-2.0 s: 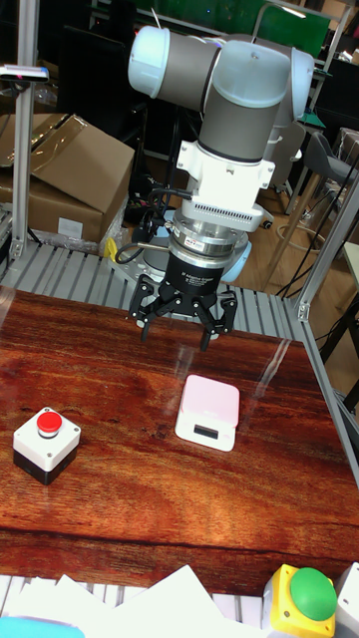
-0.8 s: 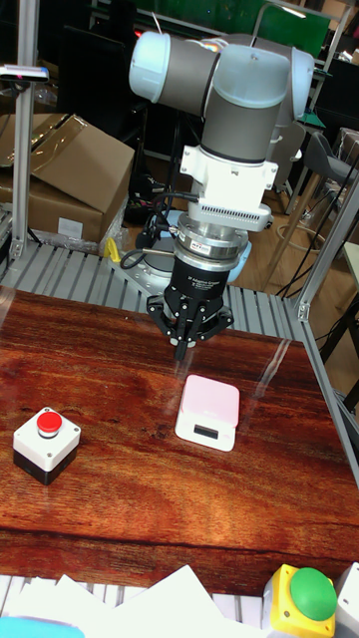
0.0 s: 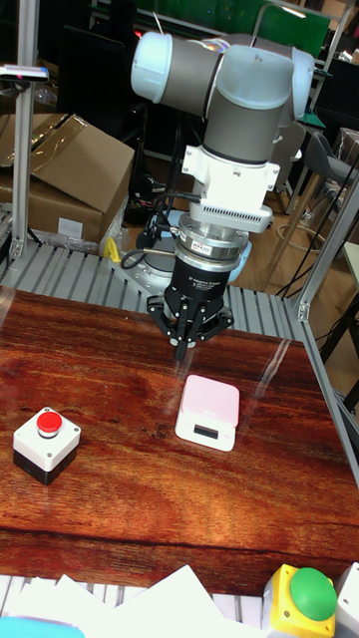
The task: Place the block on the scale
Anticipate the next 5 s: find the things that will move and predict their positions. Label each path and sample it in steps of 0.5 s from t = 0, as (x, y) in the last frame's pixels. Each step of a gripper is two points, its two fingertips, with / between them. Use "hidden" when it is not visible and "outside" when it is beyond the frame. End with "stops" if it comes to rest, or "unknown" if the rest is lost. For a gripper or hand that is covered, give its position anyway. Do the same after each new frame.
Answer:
black two-finger gripper: (177, 358)/(181, 359) (170, 354)/(183, 356) (161, 350)/(185, 351) (152, 345)/(187, 347) (149, 344)/(183, 346) (146, 344)/(179, 345) (141, 346)/(175, 346) (134, 351)/(171, 347) (117, 358)/(159, 350) (82, 371)/(132, 354) (67, 386)/(118, 366)

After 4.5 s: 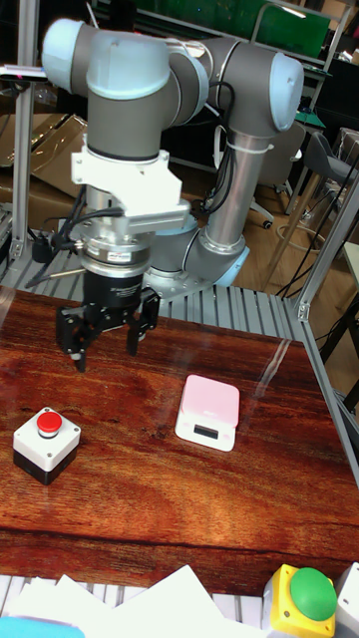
black two-finger gripper: (82, 371)/(132, 354) (67, 386)/(118, 366) (53, 400)/(103, 378) (38, 406)/(89, 384) (14, 403)/(68, 387) (20, 420)/(71, 404) (24, 431)/(72, 416) (27, 435)/(68, 422) (30, 436)/(66, 425) (30, 435)/(62, 425) (30, 433)/(59, 426)

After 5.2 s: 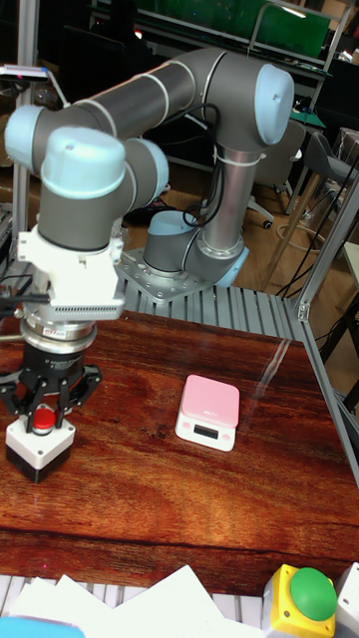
white and black box with red button: (40, 443) (52, 440) (63, 436) (93, 418) (124, 409) (156, 402) (181, 385) (199, 372) (208, 366) (217, 359) (220, 363)
black two-finger gripper: (30, 432)/(58, 426) (41, 428)/(70, 422) (53, 423)/(82, 418) (83, 403)/(112, 402) (116, 393)/(144, 392) (149, 386)/(176, 386) (175, 369)/(201, 370) (194, 356)/(219, 359) (203, 349)/(227, 352) (211, 343)/(235, 346) (215, 346)/(238, 349)

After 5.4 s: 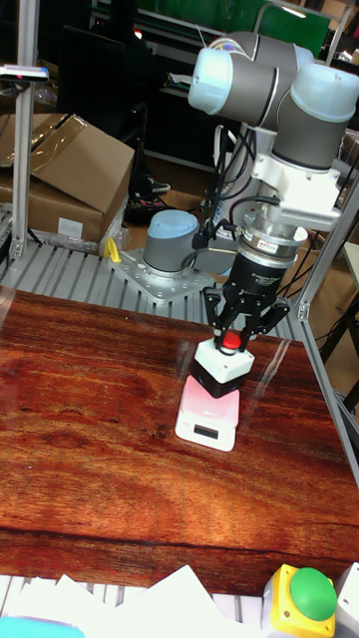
white and black box with red button: (223, 366) (227, 367) (232, 368) (235, 370) (231, 378) (229, 377) (226, 376) (221, 376) (217, 377) (216, 379) (216, 382)
black two-finger gripper: (218, 349)/(241, 352) (224, 351)/(245, 350) (230, 354)/(249, 348) (235, 357)/(251, 348) (233, 365)/(245, 354) (230, 365)/(242, 354) (227, 365)/(239, 354) (223, 365)/(235, 355) (219, 366)/(231, 356) (219, 368)/(231, 358) (218, 371)/(231, 361)

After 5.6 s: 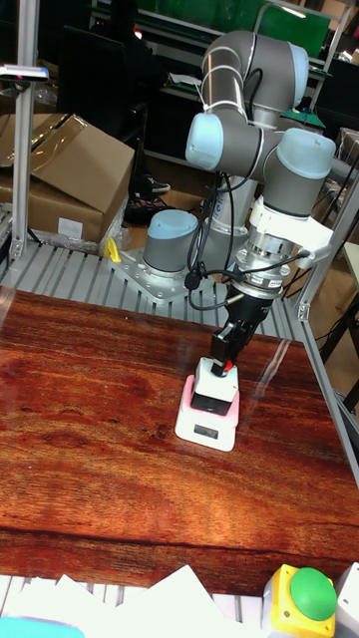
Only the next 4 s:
black two-finger gripper: (218, 374)/(231, 364) (218, 374)/(231, 364) (218, 373)/(231, 363) (218, 368)/(232, 358) (219, 363)/(234, 352) (214, 342)/(230, 334) (209, 323)/(227, 319) (206, 312)/(227, 312) (201, 301)/(222, 304)

